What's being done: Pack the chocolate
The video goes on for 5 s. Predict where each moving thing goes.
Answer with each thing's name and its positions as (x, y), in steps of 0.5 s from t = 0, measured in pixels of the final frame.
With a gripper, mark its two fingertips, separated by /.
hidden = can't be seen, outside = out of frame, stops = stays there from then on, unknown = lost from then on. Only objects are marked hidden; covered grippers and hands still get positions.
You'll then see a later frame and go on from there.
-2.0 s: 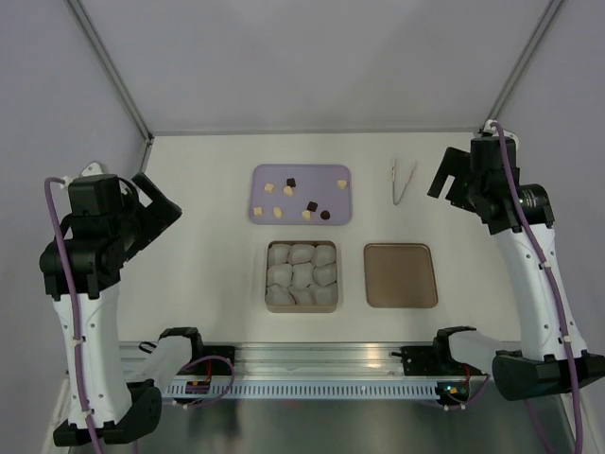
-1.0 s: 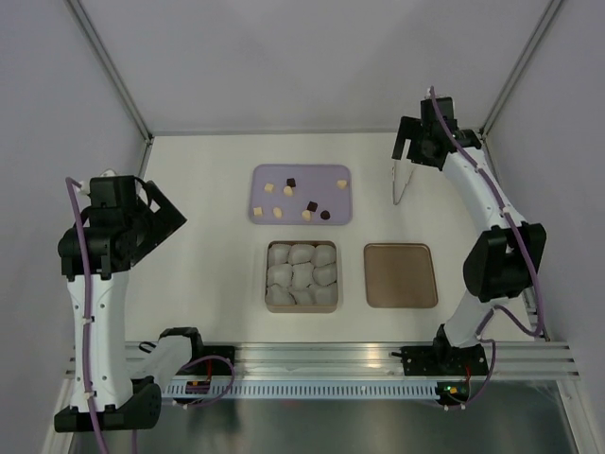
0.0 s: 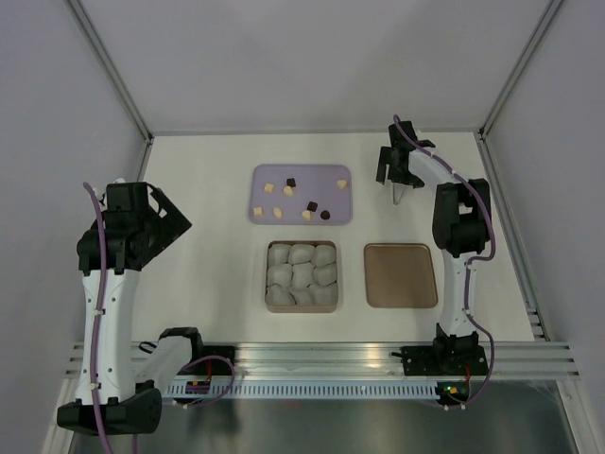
metal tongs with white tips: (401, 182) (401, 182) (401, 182) (400, 182) (398, 182) (398, 183) (396, 188) (381, 191) (361, 189) (345, 186) (345, 186)
robot's left gripper: (154, 251)/(184, 225) (153, 252)/(183, 226) (153, 252)/(183, 226) (150, 253)/(180, 227) (148, 253)/(178, 227) (147, 253)/(178, 227) (146, 252)/(176, 226) (145, 256)/(176, 229) (147, 255)/(178, 228) (148, 257)/(179, 230) (150, 263)/(180, 235)
robot's right gripper: (386, 183)/(412, 187) (384, 185)/(410, 189) (384, 183)/(406, 187) (391, 184)/(407, 187) (391, 186)/(403, 189) (395, 187)/(401, 188) (397, 191)/(405, 192) (374, 199)/(382, 200) (359, 192)/(368, 193) (342, 190)/(351, 190) (343, 191)/(352, 191)

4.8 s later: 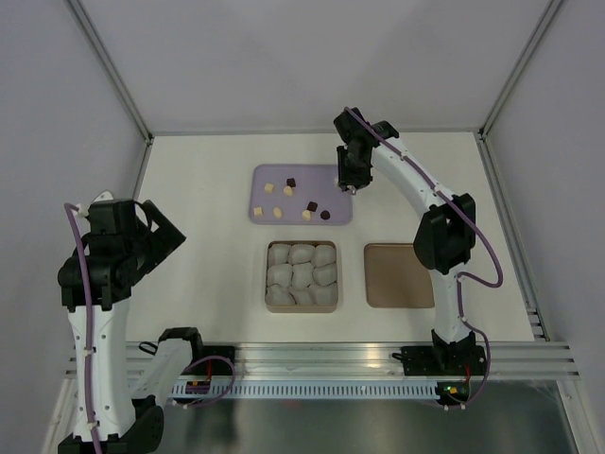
metal tongs with white tips: (345, 185) (345, 187) (345, 187) (344, 187) (344, 188) (343, 189) (344, 186) (340, 185) (327, 212) (320, 251) (320, 254)
white heart-shaped chocolate: hidden hidden hidden hidden hidden hidden hidden (332, 177) (318, 203) hidden hidden
robot's left gripper: (149, 262)/(180, 235) (152, 264)/(182, 237) (153, 266)/(183, 239) (154, 265)/(184, 238) (155, 264)/(185, 238) (156, 263)/(186, 237) (156, 263)/(186, 237) (160, 266)/(189, 240) (168, 271)/(197, 245) (175, 276)/(203, 250) (181, 280)/(208, 254)
robot's right gripper: (344, 190)/(353, 190) (342, 195)/(351, 195) (340, 193)/(350, 193) (338, 192)/(348, 192) (339, 192)/(347, 193) (340, 192)/(346, 193) (342, 189)/(348, 190) (341, 184)/(348, 184) (324, 216)/(332, 215) (319, 253)/(327, 251) (324, 263)/(331, 260)

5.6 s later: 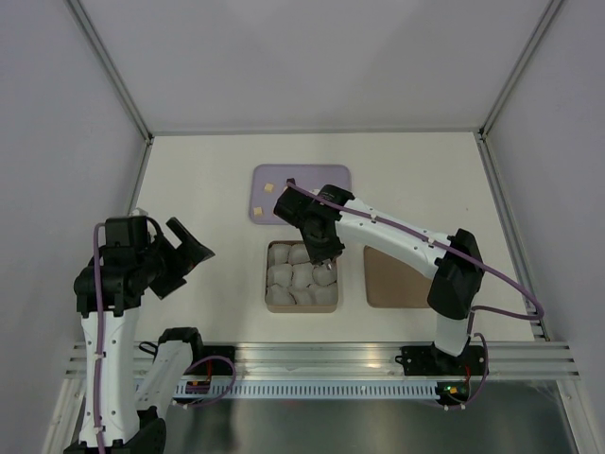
metal tongs with white tips: (321, 257) (322, 257) (323, 259) (323, 260) (323, 262) (323, 263) (323, 264) (323, 263) (322, 261) (321, 257) (312, 240)
robot's right gripper: (321, 263)/(329, 260) (324, 262)/(331, 260) (324, 263)/(331, 260) (324, 266)/(331, 263) (323, 267)/(330, 265) (323, 268)/(330, 266) (323, 269)/(329, 266) (322, 268)/(329, 265) (320, 266)/(329, 263) (320, 263)/(329, 260) (312, 249)/(321, 247)

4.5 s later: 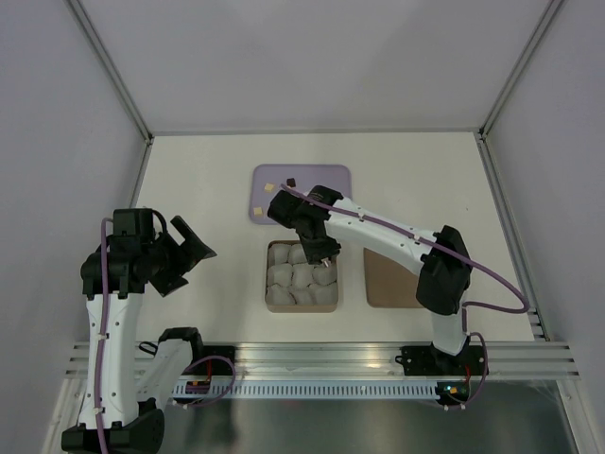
metal tongs with white tips: (320, 256) (311, 238) (310, 216) stops
robot's right gripper: (320, 262)/(329, 259) (308, 243)/(317, 241) (308, 220)/(317, 218) (309, 220)/(318, 218) (309, 221)/(318, 219) (307, 222)/(317, 220) (308, 222)/(317, 219) (308, 222)/(317, 220) (310, 223)/(317, 222) (311, 223)/(318, 221) (311, 214)/(318, 213)

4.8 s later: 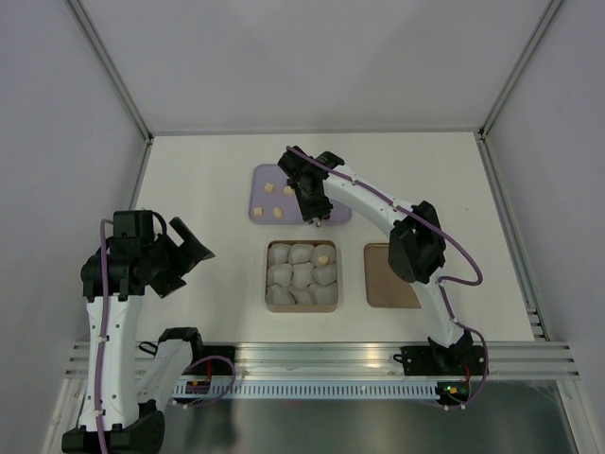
metal tongs with white tips: (311, 218) (310, 220) (309, 224) (308, 247) (307, 254) (304, 257) stops
robot's left gripper: (185, 280)/(212, 254) (185, 280)/(212, 254) (191, 280)/(217, 253) (205, 282)/(234, 259) (220, 280)/(249, 258) (219, 279)/(249, 256) (219, 279)/(249, 257) (218, 280)/(248, 258) (217, 282)/(246, 259) (216, 285)/(245, 262) (215, 287)/(244, 264)
robot's right gripper: (311, 221)/(318, 220) (312, 211)/(318, 210) (308, 227)/(315, 225) (307, 254)/(314, 251) (306, 258)/(313, 256) (304, 264)/(311, 261) stops

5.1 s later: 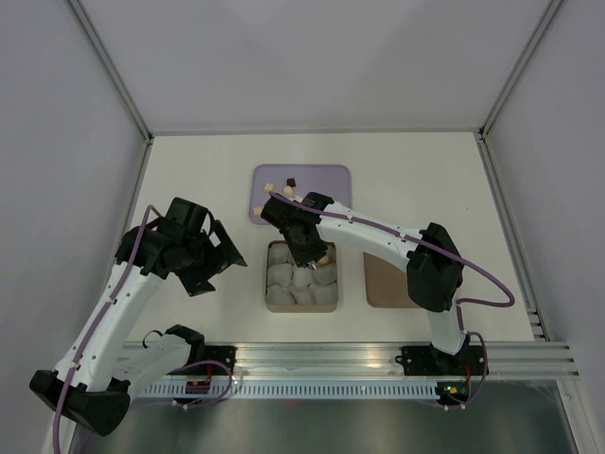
metal tongs with white tips: (306, 260) (301, 247) (297, 234) (289, 200) (286, 203) (284, 207) (282, 209) (283, 209) (283, 210) (284, 203) (291, 203)
white oval chocolate: hidden hidden hidden (277, 212) (277, 212) (277, 212) (277, 212) (277, 211) (277, 210) (275, 200) (280, 198)
robot's right gripper: (305, 265)/(313, 262) (302, 262)/(311, 258) (303, 252)/(313, 248) (285, 203)/(296, 201) (285, 207)/(294, 205) (281, 210)/(291, 207) (281, 214)/(290, 211) (282, 214)/(289, 212) (283, 214)/(289, 212) (283, 204)/(289, 202) (291, 199)/(298, 197)

